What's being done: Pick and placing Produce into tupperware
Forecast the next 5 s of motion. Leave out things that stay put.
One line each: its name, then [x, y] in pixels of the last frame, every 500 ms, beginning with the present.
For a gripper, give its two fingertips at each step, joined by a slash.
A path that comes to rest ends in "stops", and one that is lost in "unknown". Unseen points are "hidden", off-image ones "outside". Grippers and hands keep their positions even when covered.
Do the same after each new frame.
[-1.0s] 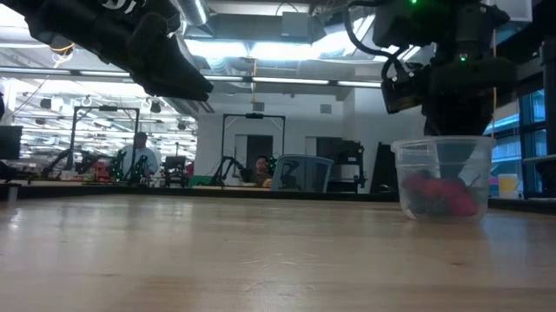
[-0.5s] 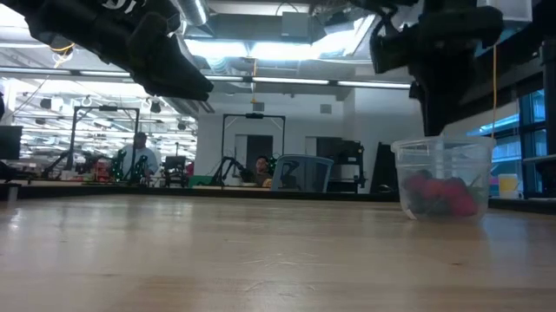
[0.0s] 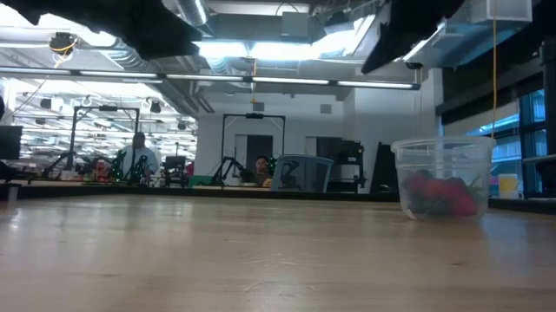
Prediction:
robot's left gripper: [201, 50]/[202, 39] [166, 48]/[166, 36] [151, 66]/[151, 56] [151, 82]/[149, 72] stops
robot's right gripper: [368, 68]/[365, 74] [396, 45]/[394, 52] [414, 62]/[412, 69] [424, 74]/[422, 82] [428, 85]/[424, 93] [431, 81]/[427, 86] stops

